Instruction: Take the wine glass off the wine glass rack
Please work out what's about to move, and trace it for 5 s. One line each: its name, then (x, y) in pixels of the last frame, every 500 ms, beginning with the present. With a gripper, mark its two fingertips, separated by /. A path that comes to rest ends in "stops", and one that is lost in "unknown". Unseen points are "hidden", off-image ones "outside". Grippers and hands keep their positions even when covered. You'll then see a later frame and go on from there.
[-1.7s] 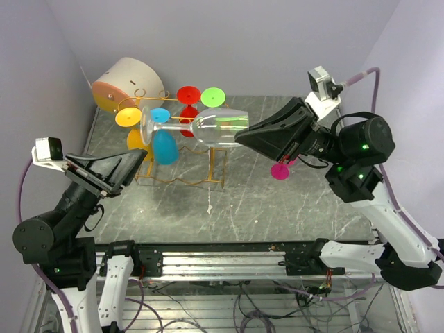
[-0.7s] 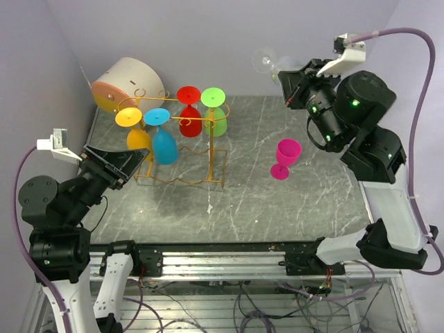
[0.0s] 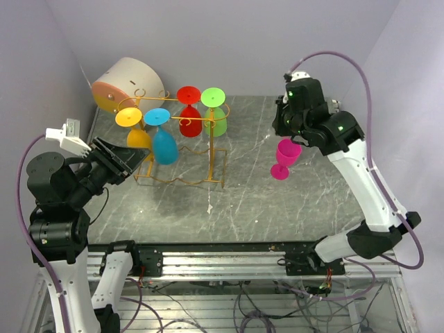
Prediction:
clear wine glass: (283, 124) (272, 142) (266, 152) (263, 156) (261, 160) stops
robot's left gripper: (143, 153)/(148, 149) (143, 159)/(148, 155) (142, 164)/(147, 160) (141, 168)/(146, 164) (139, 171)/(146, 166) (117, 179)/(126, 171) (113, 186)/(123, 177) (116, 189)/(126, 181) (120, 185)/(130, 177) (139, 140)/(143, 130) (140, 127)/(143, 118)
robot's right gripper: (274, 124)/(276, 124) (261, 143)/(263, 142) (256, 154)/(258, 154) (256, 155)/(258, 155) (253, 153)/(258, 153) (239, 138)/(249, 137) (184, 120)/(194, 117) (170, 114)/(180, 111) (167, 112)/(176, 109) (238, 106)/(247, 102) (262, 129)/(271, 126)

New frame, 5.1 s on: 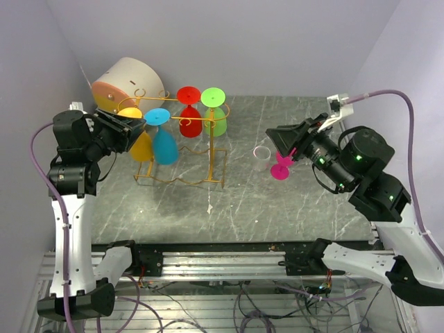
robot's left gripper: (141, 129)/(144, 120) (144, 132)/(146, 123) (146, 127)/(148, 119) (150, 120)/(150, 119) (151, 120)/(151, 120) (152, 120)/(152, 119) (152, 120)/(152, 120) (150, 119)/(150, 119) (148, 126)/(148, 126) (145, 126)/(145, 126) (143, 130)/(143, 130)
robot's right gripper: (268, 129)/(277, 126) (270, 131)/(278, 129) (269, 133)/(278, 131) (268, 134)/(276, 132) (266, 134)/(275, 132) (268, 134)/(277, 132) (268, 135)/(277, 133) (268, 135)/(277, 133) (270, 136)/(278, 134) (267, 138)/(275, 136) (242, 150)/(250, 145)

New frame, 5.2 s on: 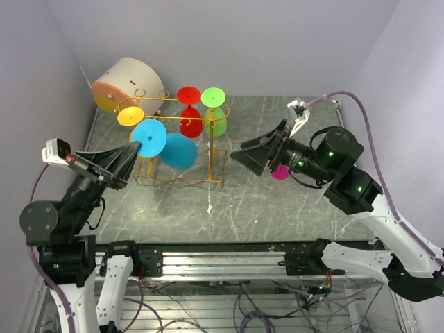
blue wine glass: (166, 146) (163, 157) (162, 160) (163, 158) (167, 156) (183, 154) (254, 75) (323, 81) (336, 135) (324, 150) (314, 156)
robot's left gripper: (138, 141)/(138, 141) (126, 163)/(126, 163) (126, 161)/(126, 161) (126, 159)/(126, 159) (127, 157)/(127, 157) (129, 156)/(127, 155) (138, 153)/(134, 148) (112, 151)/(117, 145) (108, 166)/(114, 160) (110, 171)/(116, 166) (113, 173)/(118, 169)
robot's right gripper: (232, 153)/(241, 144) (214, 166)/(210, 155) (213, 169)/(203, 158) (207, 170)/(197, 160) (205, 167)/(194, 159) (214, 164)/(213, 163) (256, 95)/(257, 94) (302, 87)/(303, 87) (331, 133)/(332, 134) (315, 149)/(316, 149) (307, 156)/(308, 157)

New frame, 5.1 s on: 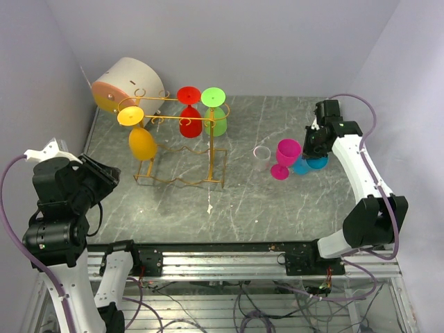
orange wine glass: (138, 134) (138, 134) (138, 134) (138, 134) (138, 134) (138, 134) (137, 134) (132, 135) (132, 136) (133, 139) (130, 145)
robot's left gripper: (112, 174)/(118, 169) (113, 175)/(119, 170) (112, 176)/(120, 168) (109, 166)/(116, 157) (117, 139)/(121, 129) (118, 128)/(121, 119) (121, 125)/(123, 120) (120, 117)/(120, 117) (120, 117)/(120, 117) (119, 124)/(119, 124) (117, 128)/(117, 128)
robot's right gripper: (304, 157)/(305, 158) (303, 159)/(308, 160) (306, 143)/(313, 145) (309, 135)/(317, 137) (311, 133)/(319, 135) (309, 132)/(316, 134) stops

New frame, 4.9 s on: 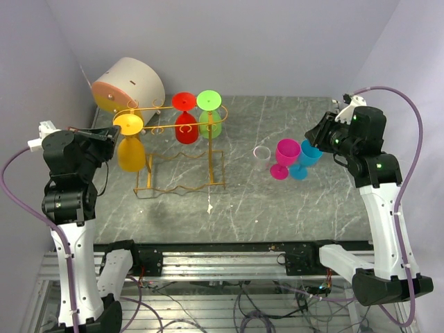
orange wine glass: (130, 144) (133, 148) (141, 148) (153, 130) (161, 121) (162, 128) (165, 132) (172, 134) (203, 133) (256, 147) (281, 188)
robot's left gripper: (117, 127)/(117, 127) (117, 132)/(117, 132) (124, 135)/(124, 135) (128, 119)/(128, 119) (122, 116)/(122, 116) (121, 126)/(121, 126) (124, 129)/(124, 129) (124, 133)/(124, 133) (134, 136)/(130, 134) (126, 126)/(128, 122) (130, 125)/(131, 124)
robot's right gripper: (306, 134)/(313, 135) (306, 134)/(313, 135) (300, 135)/(306, 136) (276, 136)/(277, 134) (250, 143)/(241, 134) (218, 142)/(209, 133) (201, 140)/(193, 132) (204, 138)/(203, 137) (226, 146)/(226, 145) (263, 162)/(264, 162) (284, 194)/(285, 194)

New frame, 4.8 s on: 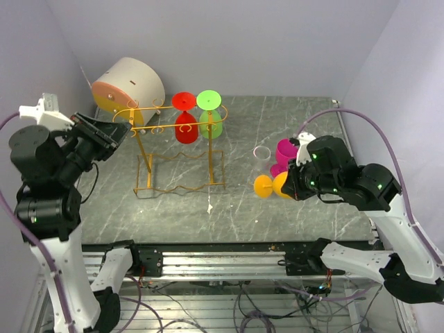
orange wine glass: (280, 185) (283, 194) (269, 195) (259, 198) stops
robot's left gripper: (129, 126)/(130, 124) (127, 132)/(128, 130) (128, 139)/(130, 137) (127, 142)/(132, 138) (130, 136)/(136, 131) (142, 108)/(148, 96) (167, 97)/(173, 89) (171, 104)/(177, 97) (170, 105)/(177, 98) (176, 103)/(178, 101) (177, 100)/(177, 100)
robot's right gripper: (283, 189)/(284, 189) (277, 197)/(278, 197) (263, 200)/(264, 199) (257, 197)/(260, 196) (260, 177)/(266, 174) (266, 174)/(273, 172) stops

